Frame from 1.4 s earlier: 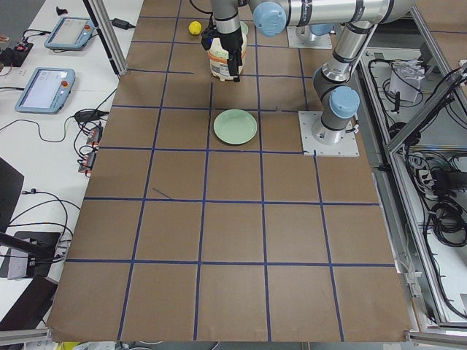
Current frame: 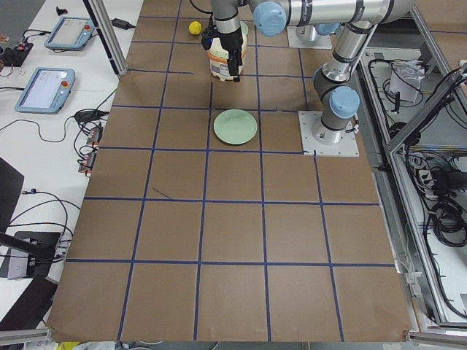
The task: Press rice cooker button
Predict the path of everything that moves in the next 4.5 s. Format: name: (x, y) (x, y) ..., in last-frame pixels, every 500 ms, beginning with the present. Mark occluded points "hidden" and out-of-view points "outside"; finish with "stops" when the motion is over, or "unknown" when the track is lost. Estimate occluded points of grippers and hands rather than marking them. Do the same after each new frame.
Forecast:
white rice cooker lid: (224, 45) (224, 45) (224, 45) (224, 45) (224, 45) (220, 40) (216, 34) (212, 28) stops

